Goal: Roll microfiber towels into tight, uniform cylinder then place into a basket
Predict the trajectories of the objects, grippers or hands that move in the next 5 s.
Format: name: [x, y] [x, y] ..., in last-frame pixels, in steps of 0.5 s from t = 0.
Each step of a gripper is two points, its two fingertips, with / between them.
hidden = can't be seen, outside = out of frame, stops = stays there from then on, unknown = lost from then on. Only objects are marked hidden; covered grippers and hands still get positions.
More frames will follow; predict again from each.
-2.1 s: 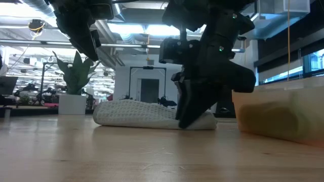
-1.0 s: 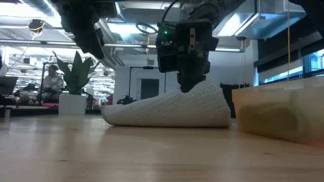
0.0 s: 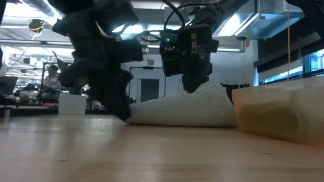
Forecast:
white waffle towel: [186, 108] [189, 110] [192, 112] [195, 114] [190, 114] [181, 114] [180, 114] [181, 114] [181, 114] [183, 115] [184, 115]
robot's left gripper: [127, 119]/[124, 121] [152, 104]/[150, 105] [148, 86]/[147, 86] [161, 81]/[160, 81] [152, 73]/[150, 73] [143, 79]/[142, 79] [145, 80]/[144, 80] [147, 82]/[146, 81] [151, 107]/[150, 109] [148, 120]/[147, 124] [147, 126]/[147, 126]
robot's right gripper: [190, 93]/[190, 94] [216, 112]/[216, 112] [221, 109]/[221, 109] [221, 108]/[221, 109] [215, 114]/[215, 115] [199, 116]/[199, 116] [200, 116]/[200, 117] [202, 117]/[201, 117] [201, 116]/[201, 117] [202, 116]/[201, 117] [205, 116]/[204, 117]

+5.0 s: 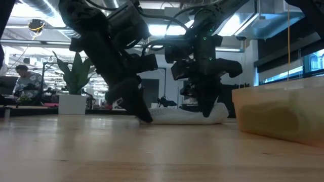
white waffle towel: [184, 115] [184, 112] [185, 109] [186, 106] [185, 109] [183, 111] [181, 113] [180, 114] stops
robot's left gripper: [147, 126]/[147, 126] [143, 102]/[143, 102] [144, 98]/[144, 98] [154, 89]/[154, 89] [151, 104]/[151, 104] [150, 109]/[150, 109] [146, 111]/[148, 110] [144, 99]/[146, 97] [124, 61]/[126, 59] [106, 44]/[107, 41] [105, 40]/[105, 37]
robot's right gripper: [205, 116]/[204, 117] [208, 105]/[207, 105] [206, 91]/[205, 92] [208, 95]/[208, 95] [204, 99]/[204, 100] [202, 111]/[202, 111] [197, 110]/[197, 113] [192, 96]/[194, 101] [193, 75]/[194, 80] [186, 62]/[185, 66] [185, 57]/[182, 63]

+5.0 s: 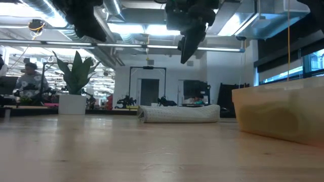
robot's right gripper: [185, 57]/[182, 63] [185, 56]/[182, 61] [175, 51]/[173, 57] [170, 47]/[167, 53] [172, 58]/[165, 72] [174, 85]/[168, 93] [177, 105]/[171, 110] [178, 109]/[170, 111] [181, 116]/[172, 117] [183, 120]/[173, 121] [181, 124]/[172, 125]

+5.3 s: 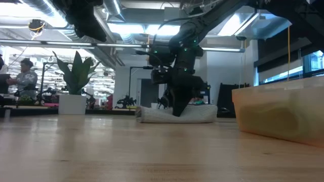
white waffle towel: [177, 115] [190, 90] [204, 65] [217, 40] [311, 4] [305, 29] [305, 56] [305, 82] [314, 99] stops
robot's left gripper: [105, 40]/[105, 37] [105, 40]/[105, 37] [105, 40]/[105, 37] [114, 23]/[113, 19] outside outside outside outside outside stops
robot's right gripper: [177, 124]/[172, 125] [175, 125]/[174, 125] [178, 102]/[177, 102] [210, 42]/[208, 44] outside outside outside outside outside [302, 41]/[281, 49] [271, 92]/[266, 91]

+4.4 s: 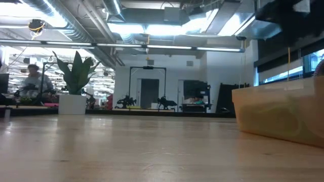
translucent orange basket: [281, 111] [281, 111] [286, 111] [292, 111] stops
robot's left gripper: outside outside outside outside outside outside outside outside [79, 11]/[79, 11] [82, 37]/[82, 37] [83, 40]/[83, 40]
robot's right gripper: outside/[299, 46] [264, 82]/[259, 82] [316, 107]/[306, 110] outside [269, 23]/[264, 36] outside outside outside [270, 8]/[270, 8] [267, 21]/[267, 21] [266, 32]/[266, 32]

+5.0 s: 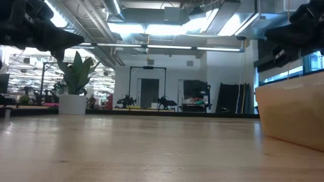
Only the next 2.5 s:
robot's right gripper: [266, 32]/[266, 32] [263, 37]/[262, 38] stops

